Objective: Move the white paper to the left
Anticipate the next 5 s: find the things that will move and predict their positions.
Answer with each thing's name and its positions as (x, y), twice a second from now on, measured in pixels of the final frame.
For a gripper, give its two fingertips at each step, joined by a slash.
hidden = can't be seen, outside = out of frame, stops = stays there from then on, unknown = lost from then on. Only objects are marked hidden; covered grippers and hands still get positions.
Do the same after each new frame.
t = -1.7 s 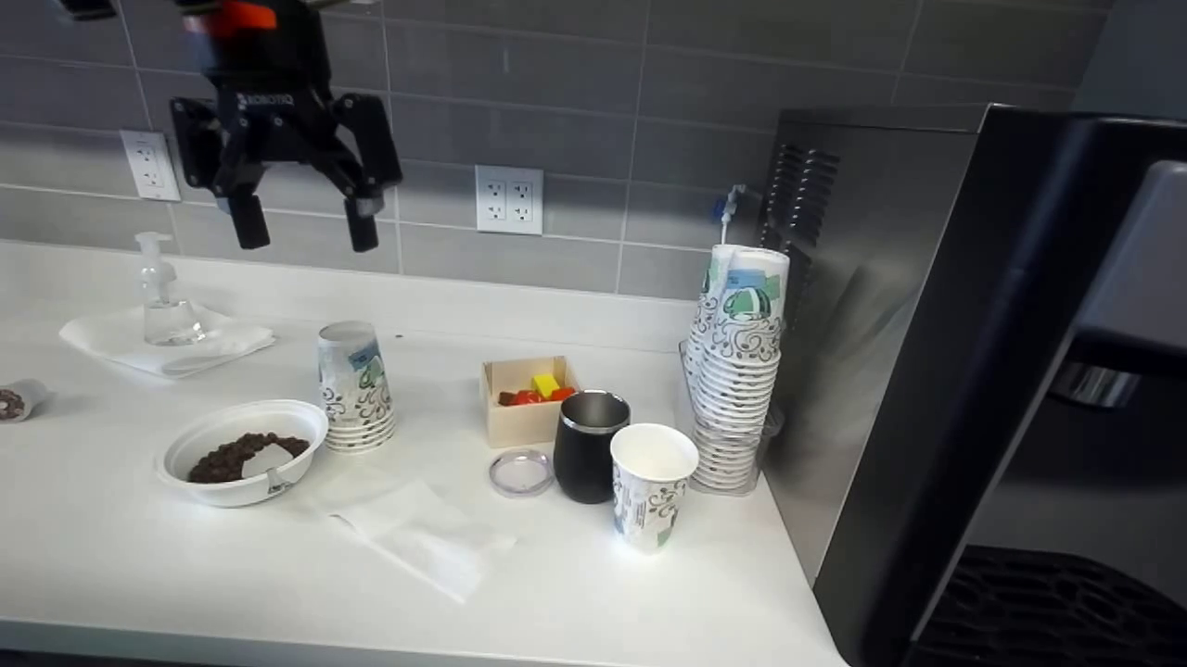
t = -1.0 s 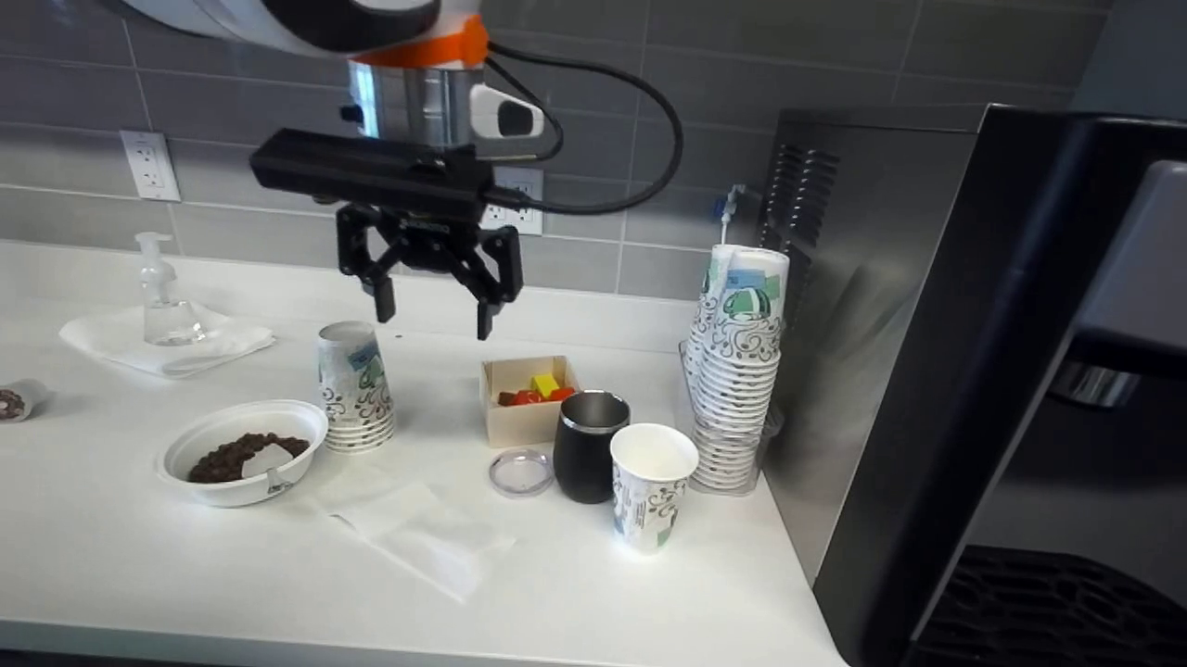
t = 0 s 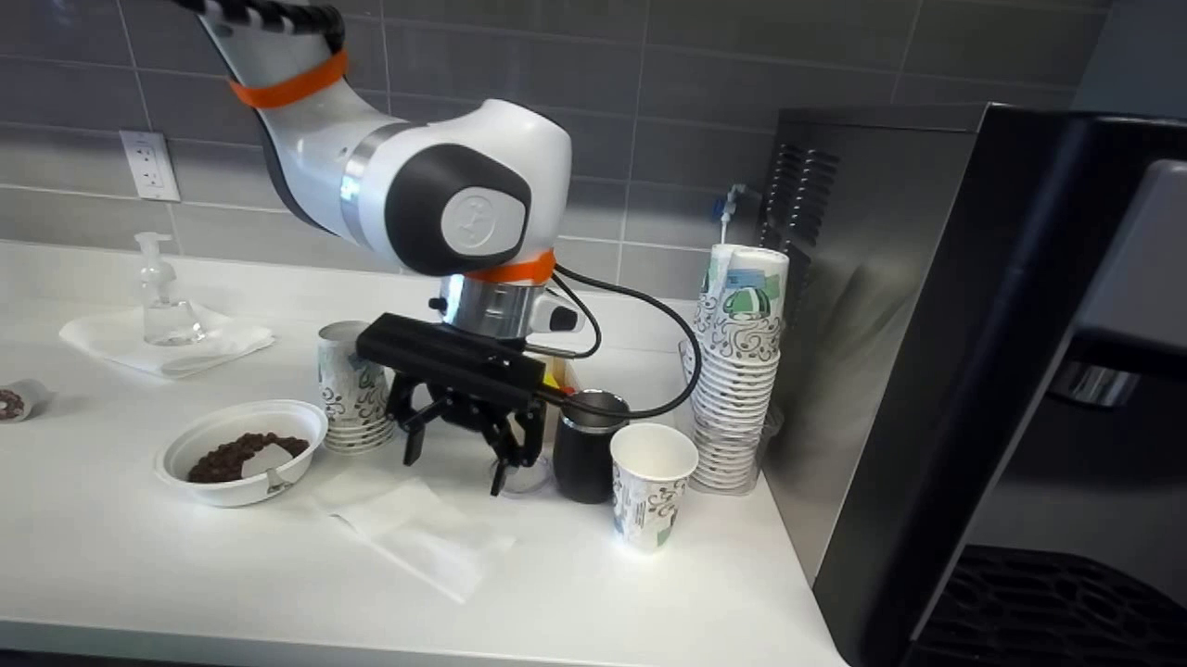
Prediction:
white paper towel: (421, 537) (421, 537) (421, 537) (422, 537) (435, 533) (437, 531) (403, 520) (379, 514) (365, 520) (369, 528) (407, 551)
gripper: (493, 492)/(413, 466) (504, 530)/(433, 497) (509, 554)/(445, 513) (499, 560)/(463, 534) (494, 553)/(492, 552) (502, 561)/(501, 561) (462, 527)/(461, 527) (421, 496)/(420, 496) (411, 502)/(410, 503) (413, 507)/(413, 507) (448, 542)/(448, 543)

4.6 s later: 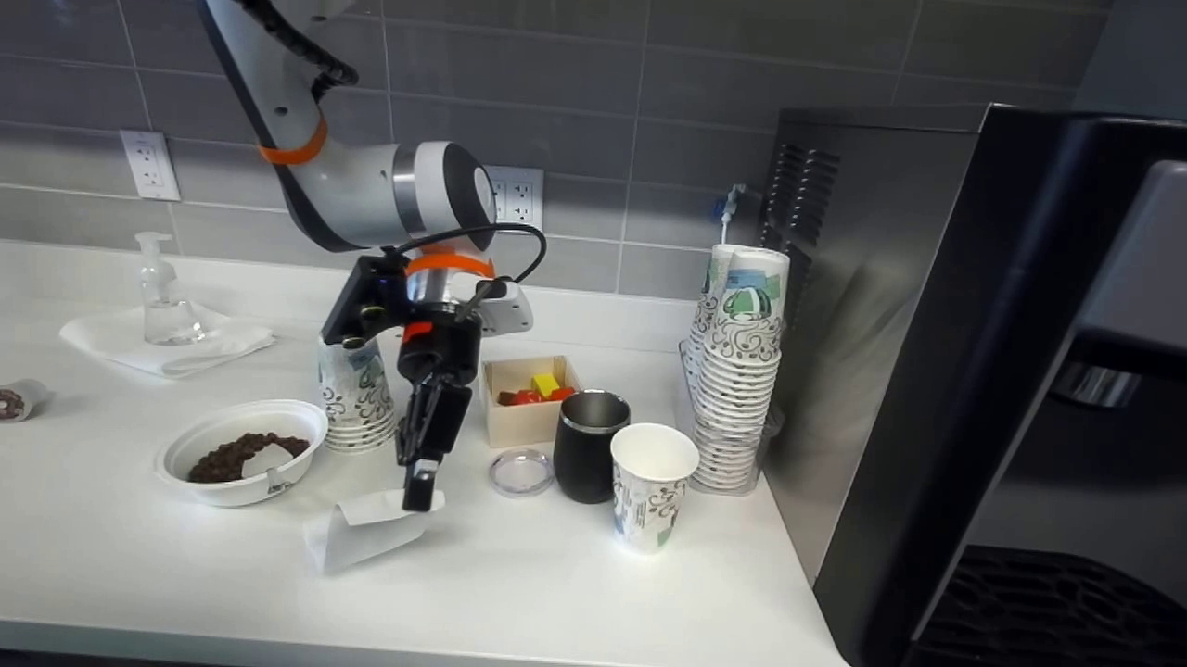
white paper towel: (371, 530) (416, 556) (430, 551) (441, 543) (431, 518) (436, 499) (441, 493) (426, 494) (404, 488) (381, 481) (363, 483)
gripper: (418, 512)/(418, 512) (457, 546)/(456, 547) (479, 547)/(478, 548) (473, 532)/(473, 532) (457, 487)/(457, 488) (471, 459)/(470, 460) (490, 450)/(489, 451) (473, 457)/(472, 458) (466, 454)/(465, 455) (434, 435)/(434, 435) (405, 434)/(405, 435)

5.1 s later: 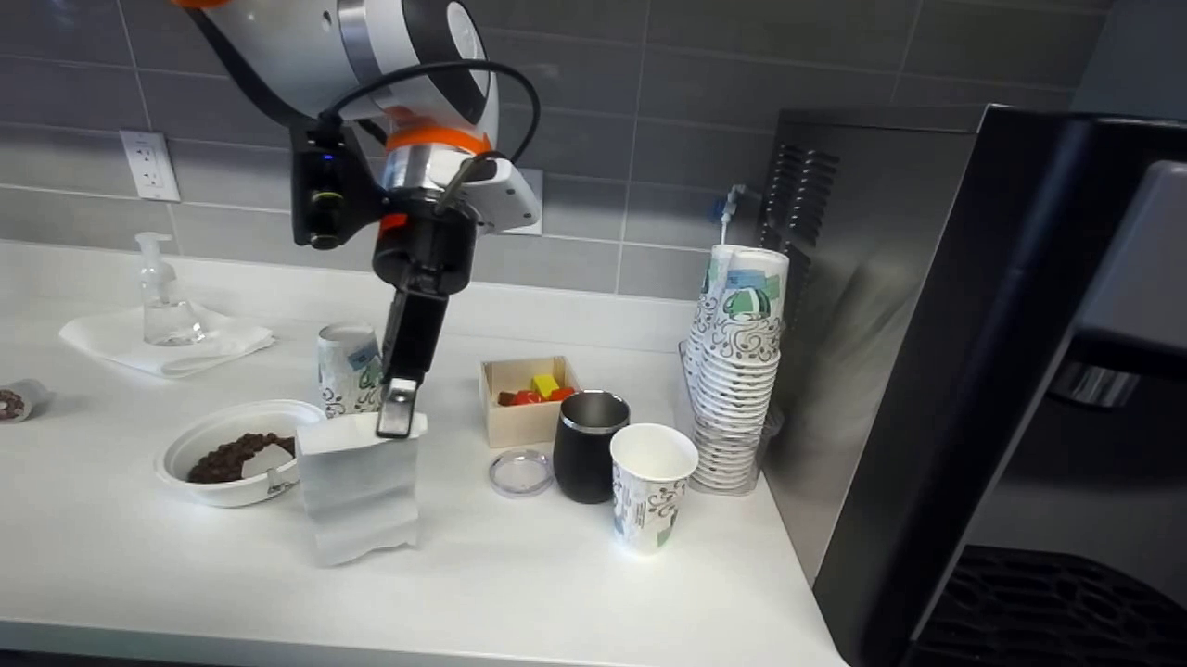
white paper towel: (360, 485) (362, 463) (369, 454) (395, 446) (420, 439) (417, 443) (394, 456) (371, 467) (352, 472) (348, 480) (352, 486)
gripper: (397, 437)/(396, 437) (394, 404)/(394, 404) (405, 393)/(405, 394) (456, 389)/(455, 390) (485, 394)/(484, 394) (460, 450)/(460, 450) (447, 462)/(446, 462) (426, 447)/(425, 447) (400, 465)/(400, 465) (389, 492)/(388, 492) (394, 503)/(382, 493)

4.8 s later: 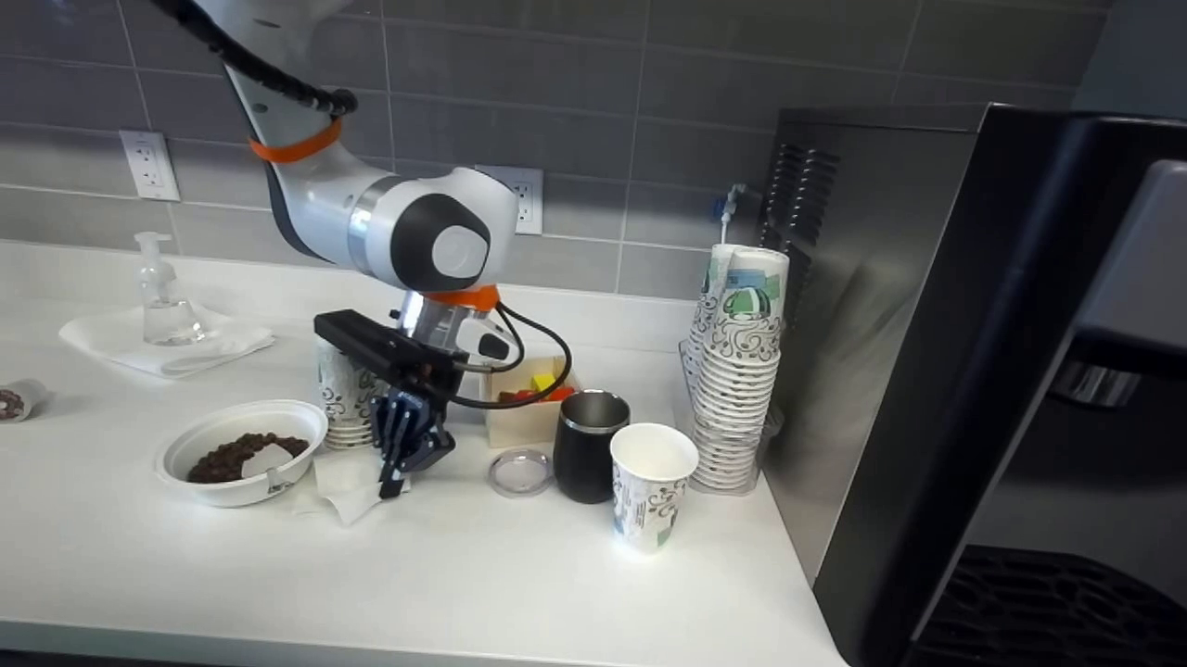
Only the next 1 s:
gripper: (388, 499)/(386, 497) (407, 501)/(382, 478) (423, 484)/(385, 447)

